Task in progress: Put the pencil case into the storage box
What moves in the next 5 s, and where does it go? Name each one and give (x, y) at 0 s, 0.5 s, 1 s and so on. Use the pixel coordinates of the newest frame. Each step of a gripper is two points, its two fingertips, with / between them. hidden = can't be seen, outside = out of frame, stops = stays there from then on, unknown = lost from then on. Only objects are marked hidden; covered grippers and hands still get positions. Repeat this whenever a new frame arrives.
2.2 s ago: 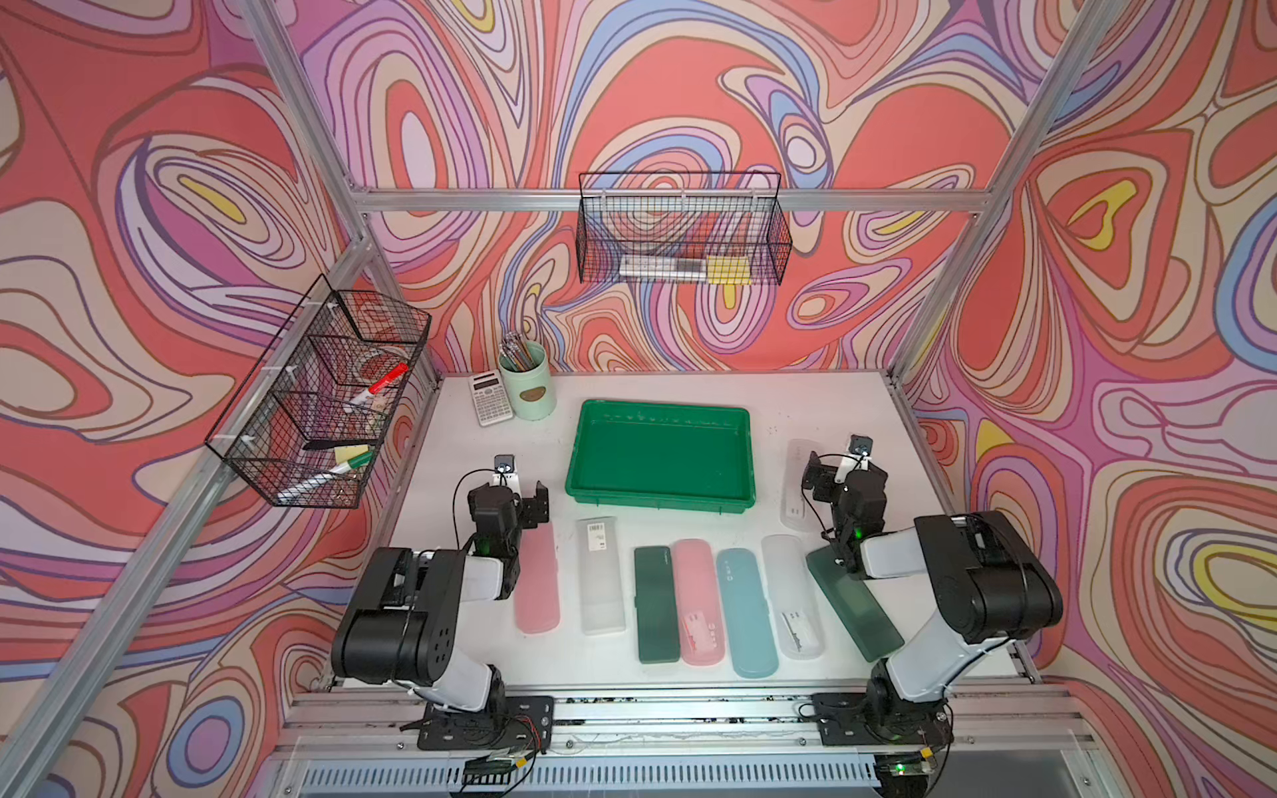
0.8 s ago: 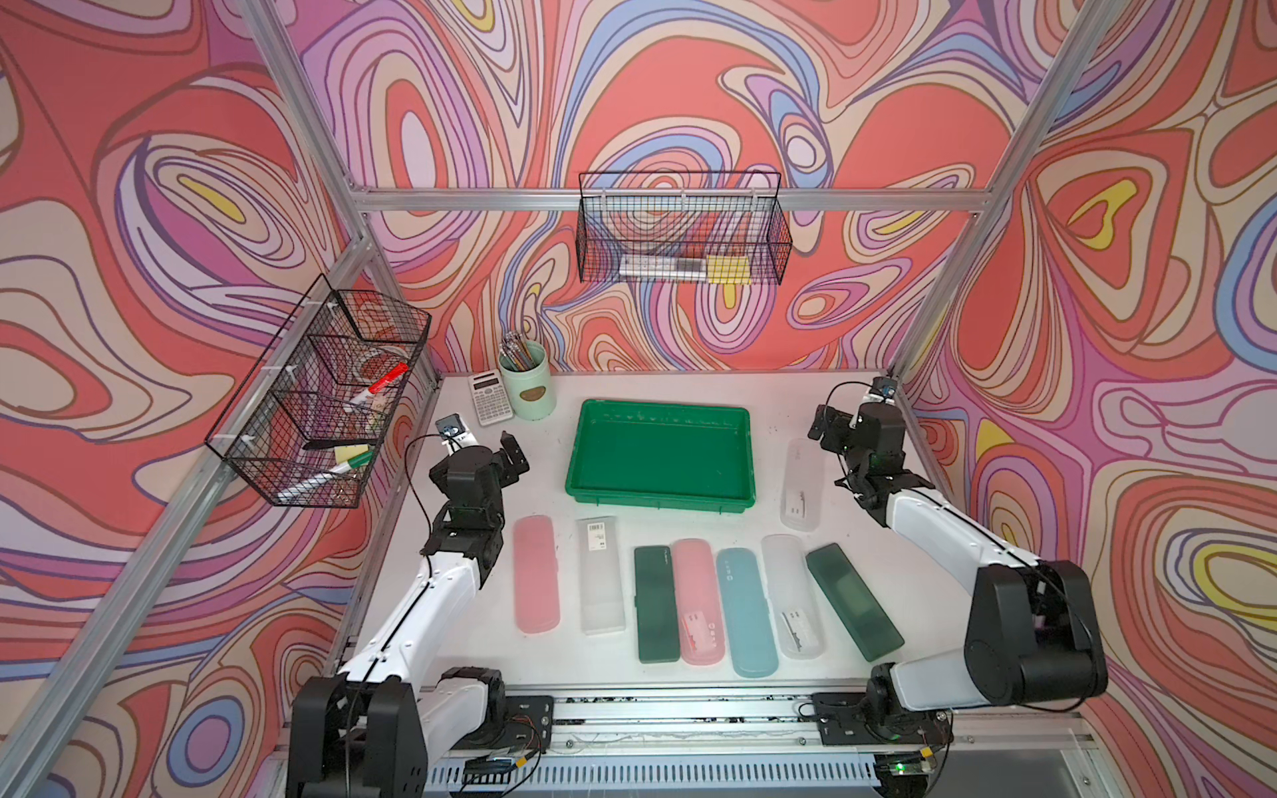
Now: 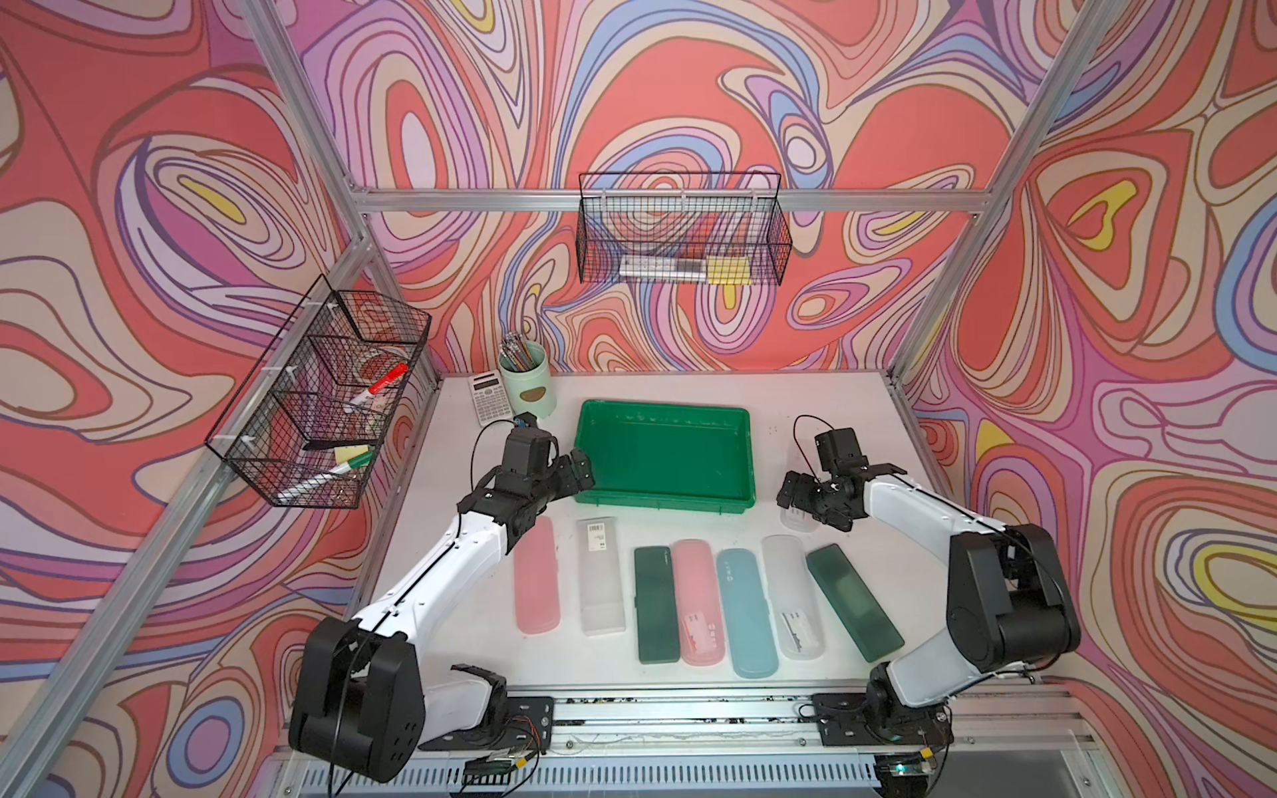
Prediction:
translucent rounded pencil case: (802, 485) (802, 485) (802, 485) (802, 485) (802, 485) (801, 471) (759, 456) (726, 446) (723, 451) (720, 457) (718, 461)
robot's left gripper: (545, 472)/(589, 457) (549, 471)/(592, 456) (549, 471)/(593, 457) (549, 471)/(593, 457) (547, 470)/(591, 456) (557, 435)/(602, 423) (559, 423)/(604, 409) (564, 441)/(606, 426) (570, 448)/(611, 432) stops
robot's right gripper: (780, 498)/(822, 513) (781, 503)/(825, 516) (780, 507)/(822, 519) (782, 503)/(819, 512) (787, 503)/(823, 513) (786, 479)/(824, 488) (769, 457)/(808, 464) (702, 460)/(739, 465) (699, 472)/(734, 477) (698, 480)/(736, 485) (687, 460)/(721, 462)

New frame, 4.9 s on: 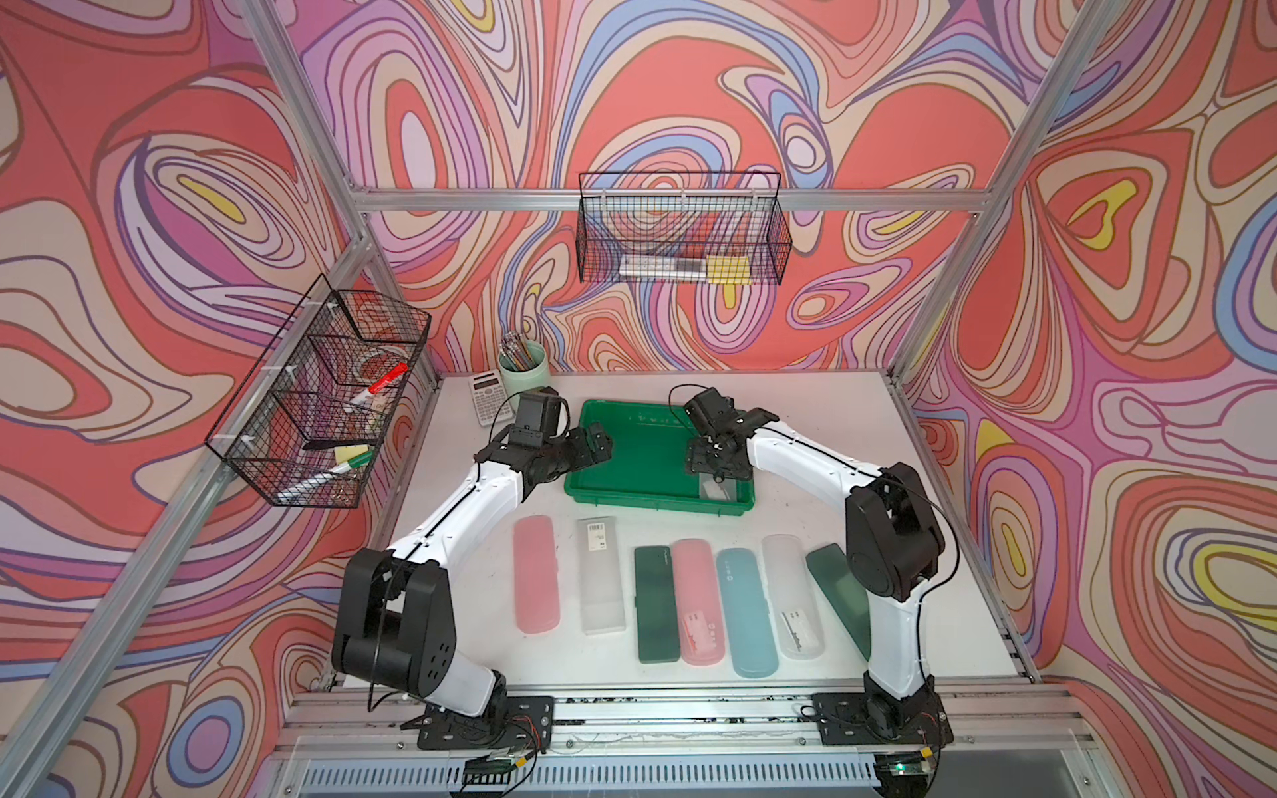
robot's left gripper: (571, 453)/(611, 438) (574, 468)/(614, 451) (572, 467)/(612, 451) (582, 470)/(620, 455) (590, 481)/(628, 468) (598, 481)/(634, 467) stops
robot's right gripper: (693, 463)/(731, 467) (667, 465)/(699, 467) (681, 476)/(715, 477) (714, 449)/(756, 453) (779, 524)/(829, 541) (794, 553)/(842, 580) (771, 555)/(815, 578) (776, 538)/(818, 558) (764, 566)/(810, 582) (766, 574)/(812, 589) (776, 553)/(823, 572)

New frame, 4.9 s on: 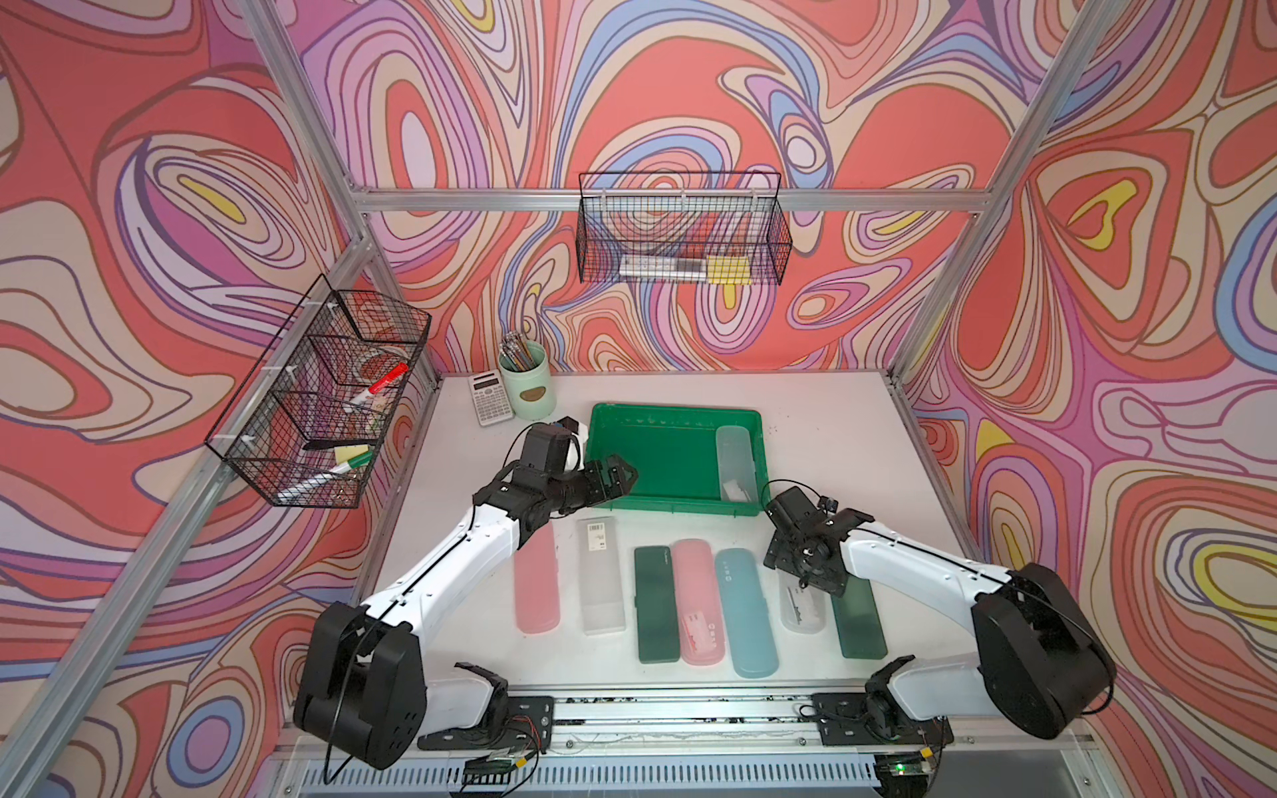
translucent rounded pencil case: (796, 575) (796, 575) (792, 572) (788, 569) (790, 561) (802, 543) (772, 494) (734, 463) (707, 459) stops
robot's left gripper: (600, 486)/(637, 472) (601, 487)/(638, 473) (600, 489)/(638, 474) (601, 489)/(638, 475) (599, 487)/(637, 472) (601, 472)/(639, 458) (604, 462)/(642, 448) (590, 439)/(625, 420) (587, 451)/(622, 432) (586, 453)/(622, 434) (574, 463)/(609, 443)
robot's right gripper: (778, 558)/(825, 576) (779, 575)/(827, 595) (771, 581)/(817, 599) (771, 581)/(810, 596) (775, 570)/(816, 585) (786, 550)/(829, 565) (772, 508)/(815, 519) (716, 458)/(754, 462) (689, 465)/(724, 469) (679, 464)/(716, 468) (679, 451)/(716, 454)

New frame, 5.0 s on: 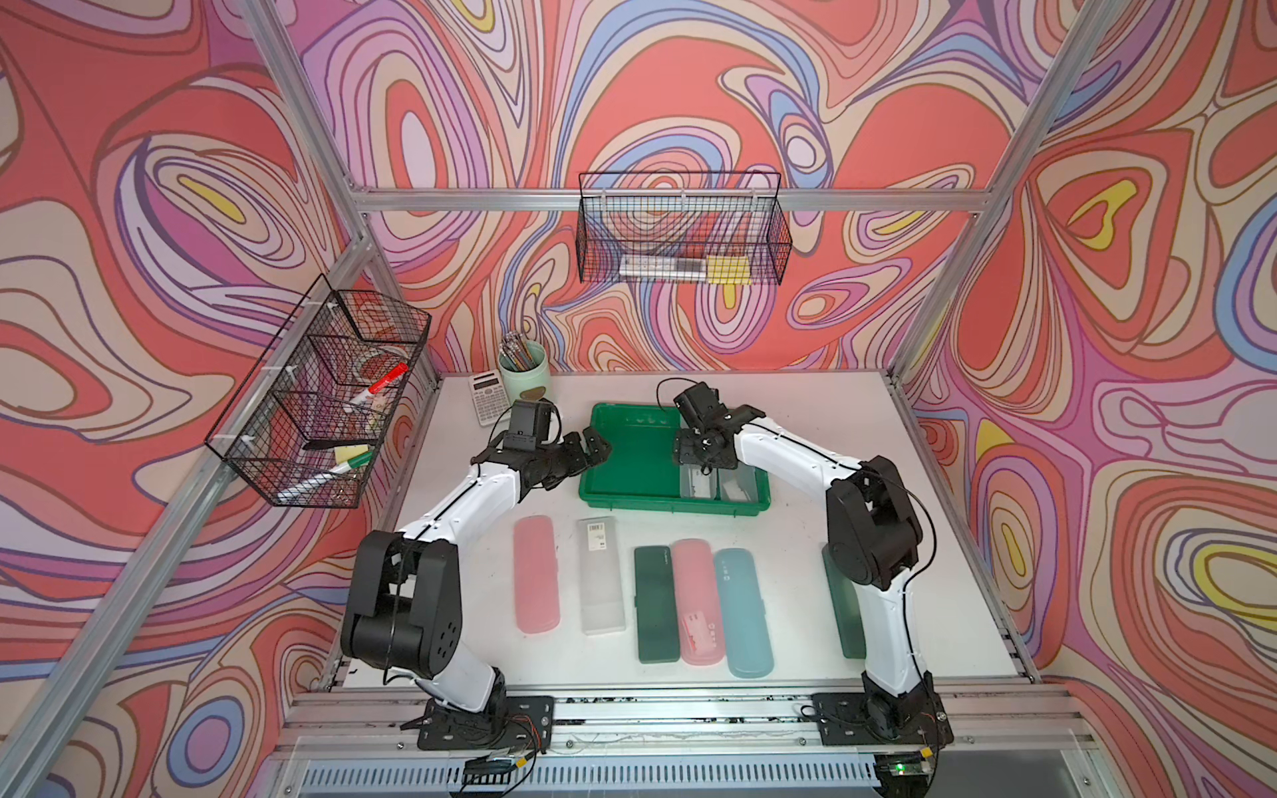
robot's left gripper: (574, 463)/(609, 443) (566, 472)/(598, 449) (567, 476)/(599, 454) (568, 480)/(600, 457) (569, 482)/(600, 459) (570, 479)/(602, 457) (572, 466)/(604, 444) (584, 478)/(615, 457) (593, 483)/(627, 464) (575, 467)/(612, 449) (592, 472)/(630, 454)
robot's right gripper: (679, 451)/(716, 454) (667, 444)/(701, 444) (684, 464)/(724, 462) (678, 477)/(718, 477) (677, 486)/(711, 485) (677, 468)/(719, 467) (668, 458)/(706, 457) (680, 485)/(722, 479) (702, 466)/(747, 463) (764, 483)/(814, 497) (816, 537)/(865, 567)

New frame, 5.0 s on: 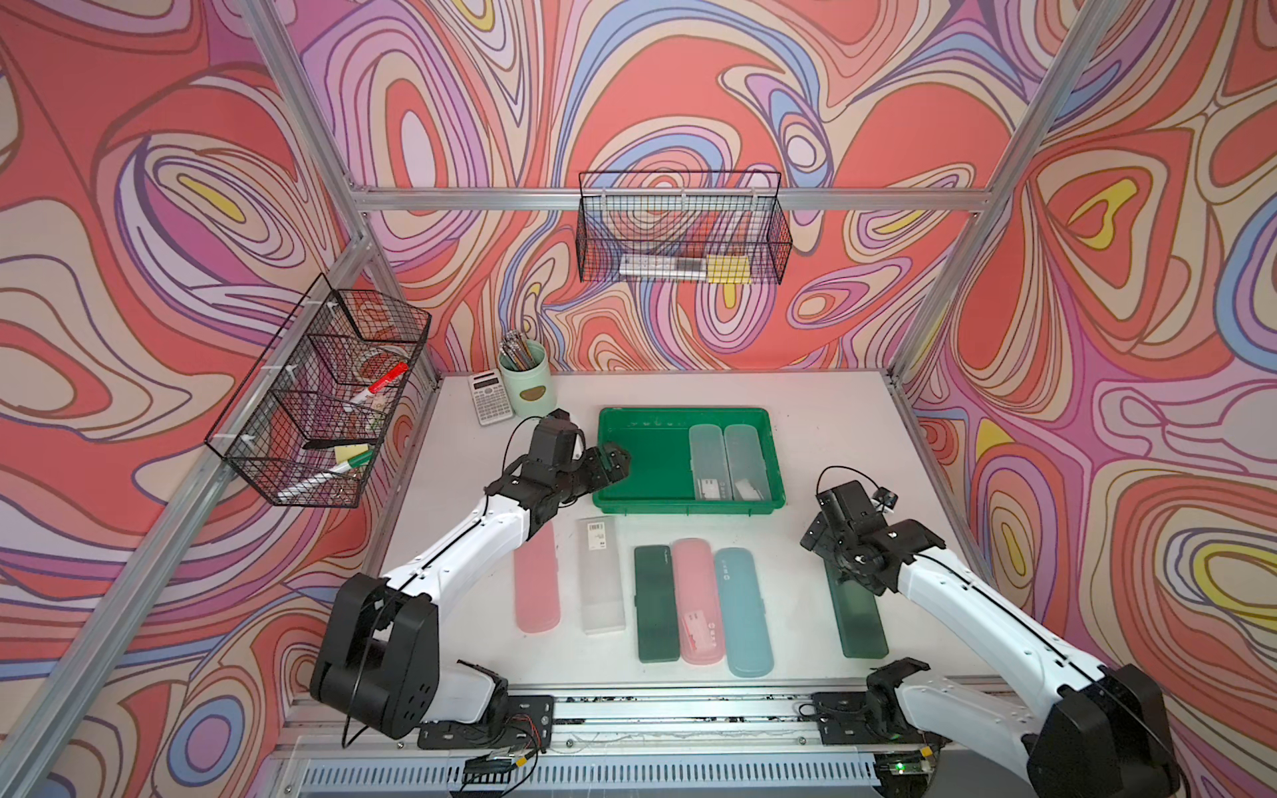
dark green pencil case: (854, 598) (854, 598) (854, 598) (854, 598) (842, 595) (814, 588) (802, 585) stops
robot's left gripper: (592, 472)/(630, 454) (630, 477)/(670, 461) (638, 489)/(687, 476) (629, 507)/(679, 503) (649, 518)/(696, 523) (655, 516)/(701, 523) (649, 520)/(695, 525) (584, 510)/(629, 502) (583, 517)/(627, 507) stops
robot's right gripper: (816, 537)/(865, 566) (805, 550)/(850, 581) (781, 542)/(824, 564) (809, 541)/(857, 568) (839, 558)/(882, 598) (798, 551)/(834, 590) (781, 576)/(830, 605) (779, 594)/(831, 616) (778, 600)/(827, 620) (777, 598)/(822, 619) (770, 599)/(814, 621)

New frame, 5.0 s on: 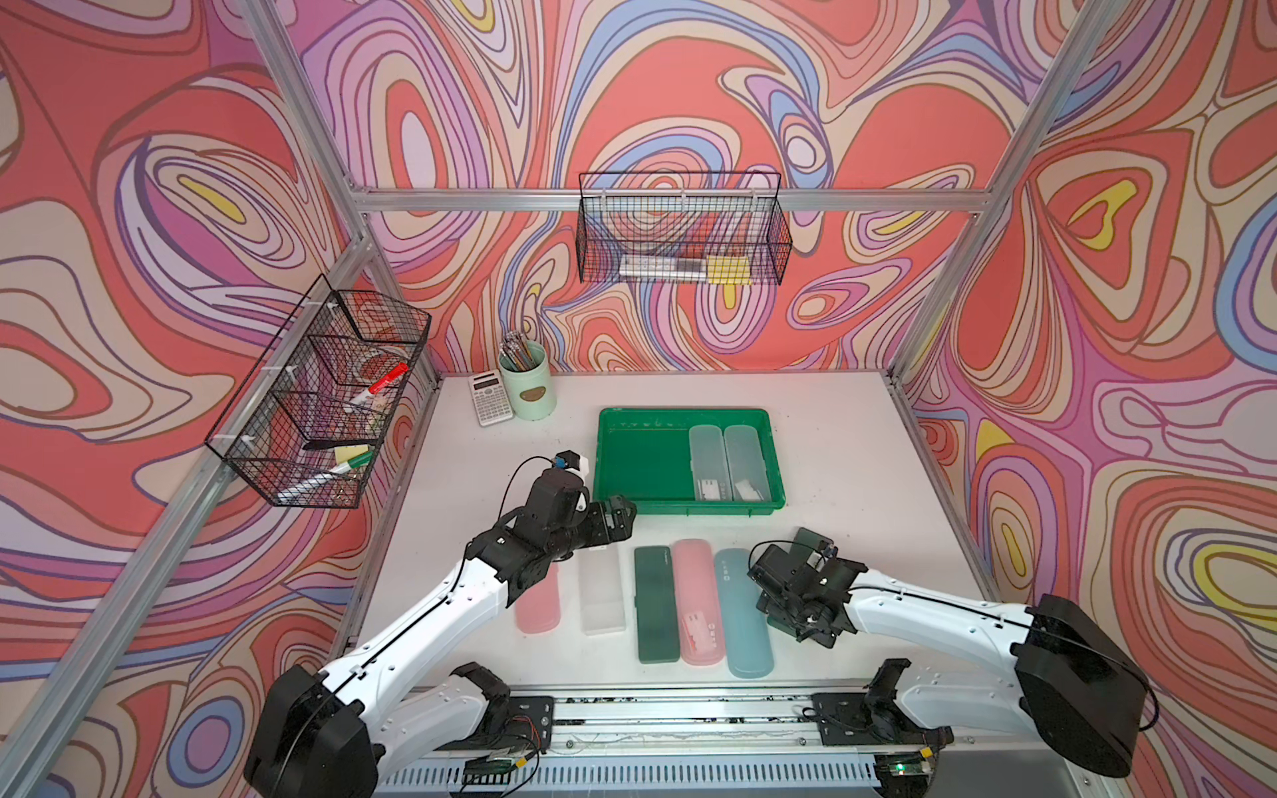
dark green pencil case: (802, 581) (801, 574) (805, 561) (824, 531) (748, 447) (682, 451) (676, 458) stops
robot's left gripper: (593, 516)/(636, 507) (592, 507)/(637, 499) (587, 498)/(634, 493) (602, 472)/(648, 469) (582, 431)/(618, 415) (579, 434)/(617, 421) (575, 435)/(612, 422) (574, 437)/(611, 423) (574, 439)/(611, 425) (575, 444)/(612, 430) (575, 451)/(612, 436)
robot's right gripper: (770, 599)/(814, 621) (771, 600)/(807, 617) (778, 584)/(816, 602) (793, 559)/(834, 576) (728, 478)/(767, 483) (666, 471)/(699, 471) (654, 472)/(686, 474) (654, 479)/(691, 481) (649, 452)/(694, 454) (651, 475)/(695, 473) (661, 464)/(706, 462)

